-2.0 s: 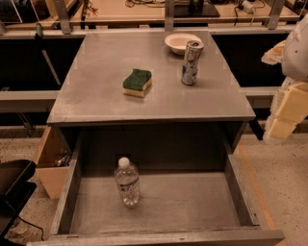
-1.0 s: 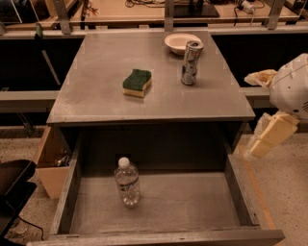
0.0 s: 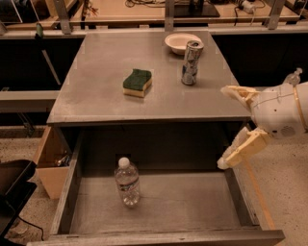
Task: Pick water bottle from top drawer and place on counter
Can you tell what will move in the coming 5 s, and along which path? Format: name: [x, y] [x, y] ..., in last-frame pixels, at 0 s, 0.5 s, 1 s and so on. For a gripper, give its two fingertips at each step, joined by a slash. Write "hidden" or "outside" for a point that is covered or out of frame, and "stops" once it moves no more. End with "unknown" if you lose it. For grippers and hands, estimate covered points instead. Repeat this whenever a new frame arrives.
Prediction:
clear plastic water bottle: [128, 184] [128, 184] [128, 184] [128, 184] [128, 184] [127, 184] [127, 184] [123, 185] [123, 185] [125, 168] [127, 151]
robot gripper with yellow fingers: [222, 90]/[219, 165] [202, 109]/[197, 179] [181, 123]/[175, 190] [160, 134]/[155, 197] [148, 140]/[143, 203] [135, 148]/[131, 202] [121, 162]/[116, 191] [119, 164]/[113, 191] [118, 164]/[112, 190] [119, 146]/[113, 171] [121, 128]/[114, 153]

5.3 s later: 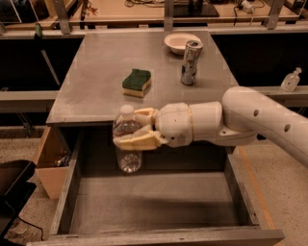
clear plastic water bottle: [128, 140] [130, 101] [126, 72] [118, 54] [104, 50] [90, 45] [82, 45] [78, 48] [77, 51] [77, 54] [77, 58]
robot gripper with yellow fingers: [121, 116]/[114, 141] [123, 77]/[116, 99] [121, 50]/[113, 68] [113, 34]/[104, 50] [99, 31]/[90, 44] [85, 28]/[77, 38] [77, 29]/[69, 37] [71, 31]/[63, 39] [69, 34]/[61, 42] [68, 38]/[60, 45] [68, 41]/[60, 49]

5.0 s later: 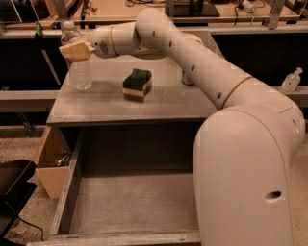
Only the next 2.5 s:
clear plastic water bottle: [77, 58] [65, 58] [64, 61] [67, 62] stops
robot gripper with yellow fingers: [68, 41]/[60, 49] [57, 42]/[47, 52] [55, 44]/[45, 54] [59, 45]/[50, 56] [62, 45]/[52, 55] [62, 45]/[52, 56]

